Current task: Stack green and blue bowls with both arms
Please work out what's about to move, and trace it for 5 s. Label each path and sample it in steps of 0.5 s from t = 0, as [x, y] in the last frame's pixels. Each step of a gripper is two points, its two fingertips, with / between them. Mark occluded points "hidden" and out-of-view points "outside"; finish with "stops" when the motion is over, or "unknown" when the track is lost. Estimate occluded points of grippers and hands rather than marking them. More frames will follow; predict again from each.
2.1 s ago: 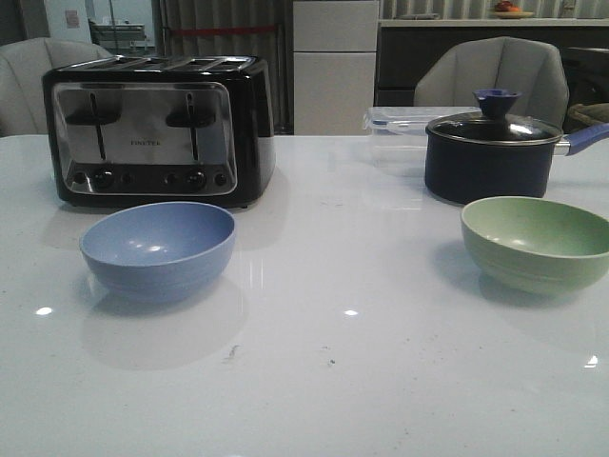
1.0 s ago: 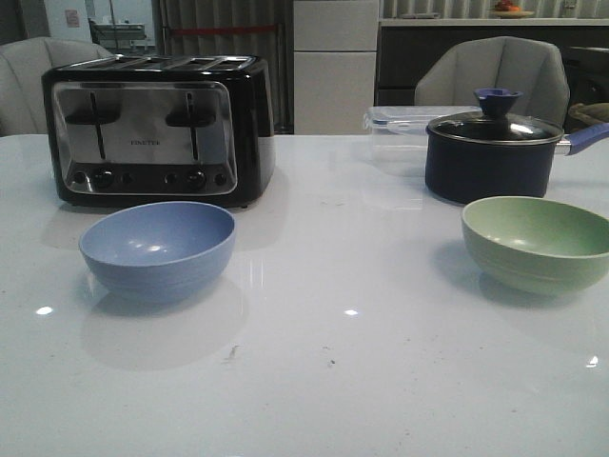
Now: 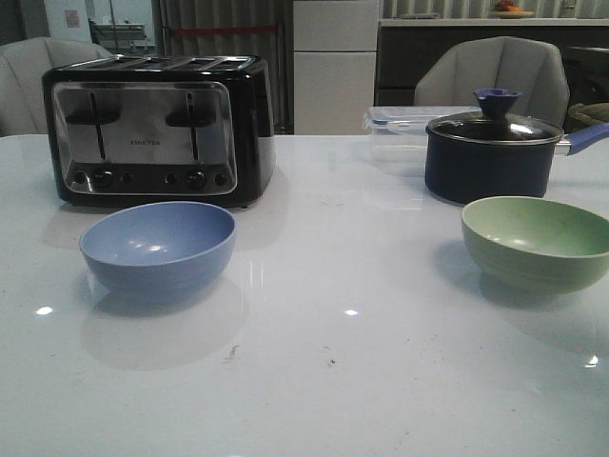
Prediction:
green bowl: [539, 245] [539, 245] [537, 244] [519, 247] [450, 263] [380, 279] [324, 292] stops
blue bowl: [158, 251] [158, 251] [158, 251] [158, 251] [158, 251] [158, 251] [158, 251] [158, 251] [158, 251] [158, 249] [171, 205]
robot's left gripper: outside outside outside outside outside outside outside outside [35, 191]/[100, 199] [103, 250]/[131, 254] [110, 194]/[121, 195]
robot's right gripper: outside outside [589, 228]/outside [595, 249]/outside [461, 198]/[480, 197] [379, 280]/[398, 277] [367, 220]/[415, 214] [493, 116]/[554, 110] [543, 115]/[606, 108] stops

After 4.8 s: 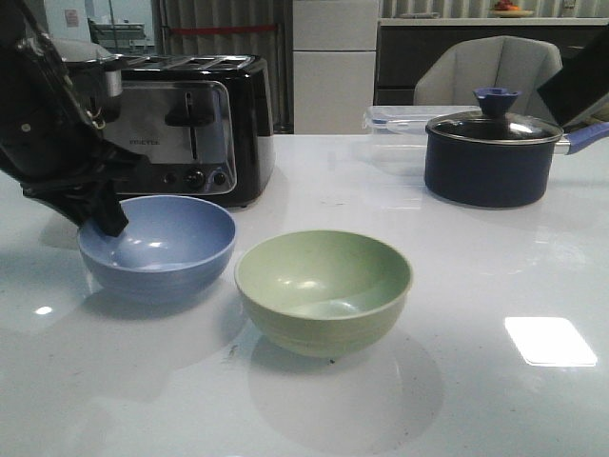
blue bowl: [158, 248] [192, 150] [317, 208] [322, 235] [326, 261] [328, 272] stops
robot's left gripper: [111, 241]/[122, 243] [145, 138]/[157, 139] [254, 191]/[266, 193] [265, 251]/[286, 256] [236, 121]/[273, 126] [31, 48]/[68, 62] outside outside outside outside outside
robot's right gripper: [544, 117]/[607, 110] [544, 117]/[607, 110] [544, 117]/[607, 110] [544, 117]/[607, 110] [545, 118]/[607, 110] [545, 118]/[607, 110] [573, 129]/outside [588, 127]/outside stops

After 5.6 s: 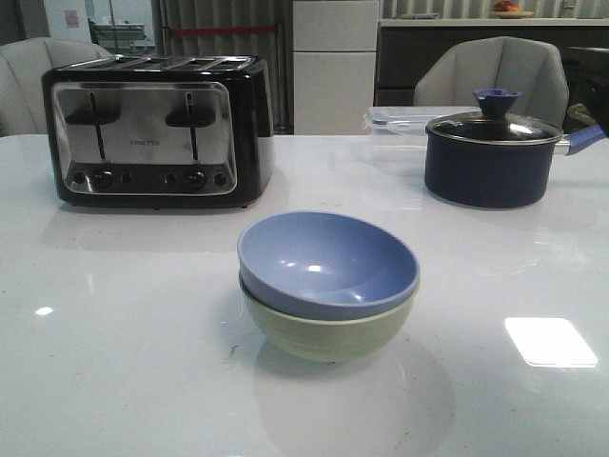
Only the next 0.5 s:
robot's right gripper: [589, 128]/outside outside

